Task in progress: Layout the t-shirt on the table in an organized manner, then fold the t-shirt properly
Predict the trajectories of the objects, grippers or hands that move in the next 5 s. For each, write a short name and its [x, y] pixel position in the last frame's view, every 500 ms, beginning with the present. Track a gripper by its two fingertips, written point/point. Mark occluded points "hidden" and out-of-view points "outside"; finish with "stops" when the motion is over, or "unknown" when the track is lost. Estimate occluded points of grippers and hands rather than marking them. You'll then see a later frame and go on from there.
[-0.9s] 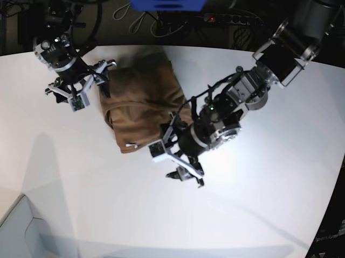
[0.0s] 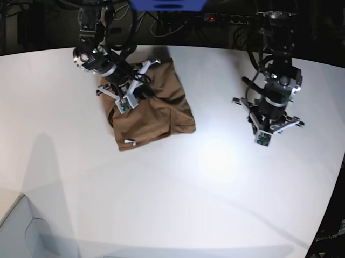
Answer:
brown t-shirt: [148, 104] [149, 105] [149, 103] [149, 102] [149, 102] [152, 102] [156, 103] [159, 103] stops
robot's left gripper: [258, 133]/[253, 131] [305, 124]/[300, 123] [302, 88]/[298, 87] [292, 54]/[288, 53] [287, 46]/[282, 45] [288, 49]/[283, 48] [288, 48]/[283, 47] [276, 35]/[272, 34] [236, 21]/[233, 20] [229, 25]/[226, 24] [230, 28]/[226, 27]
robot's right gripper: [151, 91]/[146, 93] [150, 100]/[145, 103] [171, 73]/[166, 76] [109, 95]/[104, 96] [106, 76]/[102, 77] [119, 71]/[115, 73] [127, 66]/[122, 67] [106, 63]/[101, 63] [66, 47]/[62, 46] [67, 48]/[64, 47] [69, 53]/[66, 52]

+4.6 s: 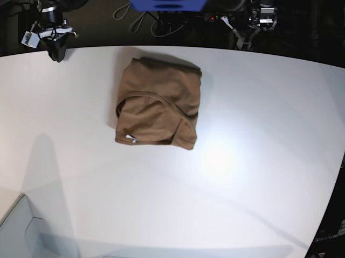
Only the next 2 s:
robot's left gripper: [229, 24]/[226, 23] [230, 29]/[227, 28] [228, 29]/[225, 28] [226, 29]/[223, 28] [218, 33]/[215, 32]
robot's right gripper: [68, 49]/[65, 48] [72, 55]/[68, 54] [77, 44]/[72, 45] [63, 27]/[59, 26] [98, 12]/[95, 11]

